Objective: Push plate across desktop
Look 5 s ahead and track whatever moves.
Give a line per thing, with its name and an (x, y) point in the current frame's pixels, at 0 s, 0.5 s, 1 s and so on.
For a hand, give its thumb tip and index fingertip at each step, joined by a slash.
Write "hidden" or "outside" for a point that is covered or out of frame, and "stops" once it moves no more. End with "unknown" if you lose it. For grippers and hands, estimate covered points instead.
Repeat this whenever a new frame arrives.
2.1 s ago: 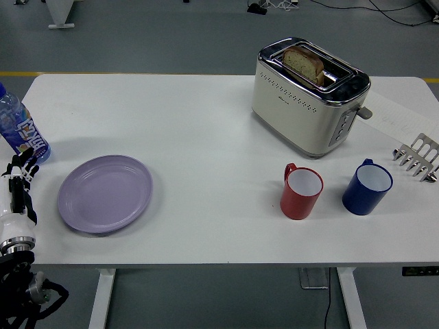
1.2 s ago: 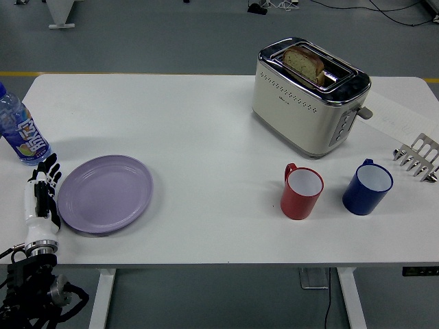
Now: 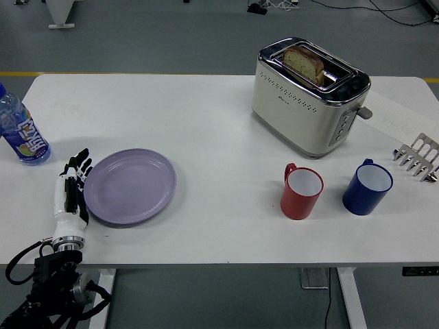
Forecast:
purple plate: (130, 186) (147, 184) (160, 183) (165, 182) (165, 182) (166, 182) (177, 185) (195, 190) (212, 194) (228, 199) (238, 202)
black and white robot hand: (73, 158)/(86, 149) (89, 154)/(104, 145) (104, 152)/(119, 144) (109, 151)/(125, 143) (100, 150)/(116, 141) (108, 157)/(123, 149) (120, 162)/(136, 155) (136, 165)/(153, 158) (154, 170)/(171, 164) (167, 172)/(185, 166) (175, 174)/(193, 168)

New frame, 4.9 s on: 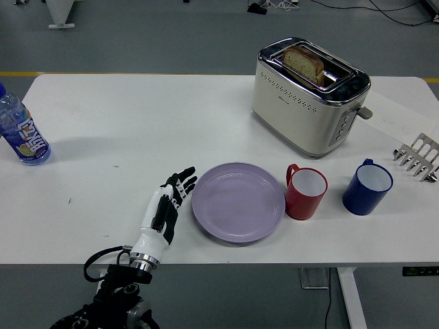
black and white robot hand: (176, 174)/(194, 168) (172, 173)/(191, 167) (120, 156)/(137, 149) (67, 149)/(88, 145) (34, 139)/(59, 135) (12, 140)/(38, 135) (4, 142)/(32, 137) (8, 139)/(35, 135) (19, 138)/(45, 135) (46, 125)/(71, 123) (60, 106)/(83, 106)

